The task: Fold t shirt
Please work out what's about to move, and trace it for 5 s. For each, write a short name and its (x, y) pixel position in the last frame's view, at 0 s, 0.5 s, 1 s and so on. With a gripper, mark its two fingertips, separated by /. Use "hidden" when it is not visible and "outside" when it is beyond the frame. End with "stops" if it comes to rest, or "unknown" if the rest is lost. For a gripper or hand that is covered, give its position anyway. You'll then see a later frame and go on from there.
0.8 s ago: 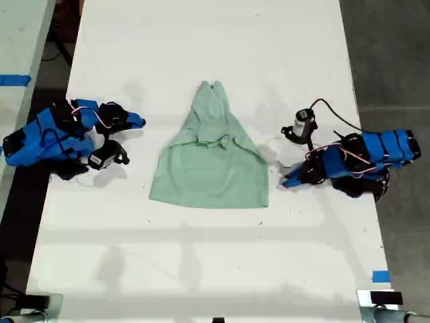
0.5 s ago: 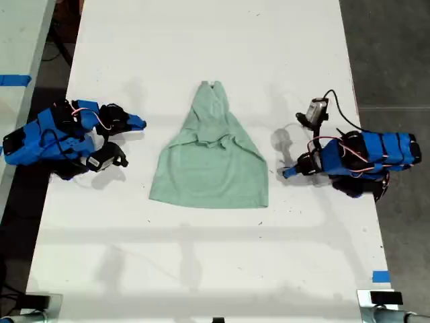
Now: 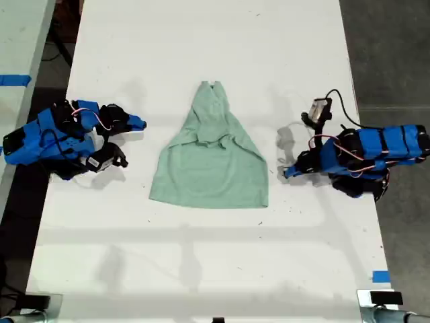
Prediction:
robot's left gripper: (146, 128)/(146, 128) (146, 128)/(146, 128) (146, 128)/(146, 128) (146, 128)/(147, 128) (146, 128)/(147, 128) (146, 129)/(147, 128) (146, 129)/(147, 128) (146, 129)/(147, 128) (146, 129)/(147, 128) (148, 134)/(148, 134) (147, 158)/(147, 158)
robot's right gripper: (293, 175)/(288, 175) (282, 176)/(274, 175) (267, 180)/(259, 181) (268, 178)/(266, 179) (232, 172)/(230, 172) (217, 180)/(211, 181) (226, 172)/(219, 174) (272, 168)/(270, 168) (286, 172)/(283, 173) stops

